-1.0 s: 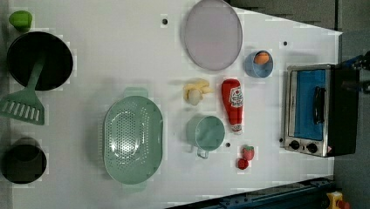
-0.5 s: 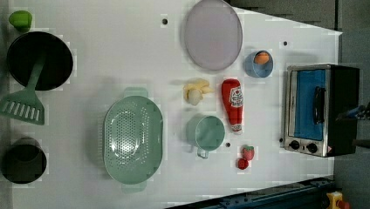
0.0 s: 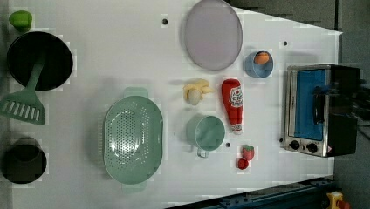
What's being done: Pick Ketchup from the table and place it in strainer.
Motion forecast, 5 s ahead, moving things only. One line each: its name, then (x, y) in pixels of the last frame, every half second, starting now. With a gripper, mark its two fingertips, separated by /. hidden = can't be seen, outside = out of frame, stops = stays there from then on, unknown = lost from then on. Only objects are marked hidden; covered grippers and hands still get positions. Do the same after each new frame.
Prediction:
red ketchup bottle: (233, 104) (233, 104) (233, 103) (233, 102) (237, 100) (261, 100) (289, 89) (247, 101) (194, 120) (142, 137) (133, 138)
black robot gripper: (315, 91)/(328, 109) (267, 101)/(278, 102) (249, 104)/(262, 105) (231, 107)/(245, 107) (226, 107)/(241, 107) (249, 106)/(265, 107) (272, 96)/(290, 98) (231, 109)/(249, 111) (178, 126)/(195, 128) (128, 142)/(145, 143) (133, 131)/(153, 133)

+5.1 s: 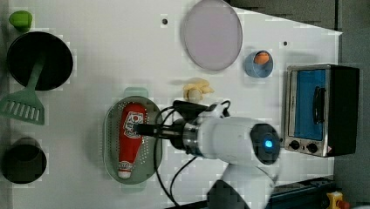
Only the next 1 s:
black robot gripper: (134, 128)/(155, 130) (197, 104)/(214, 110) (279, 89)/(296, 109)

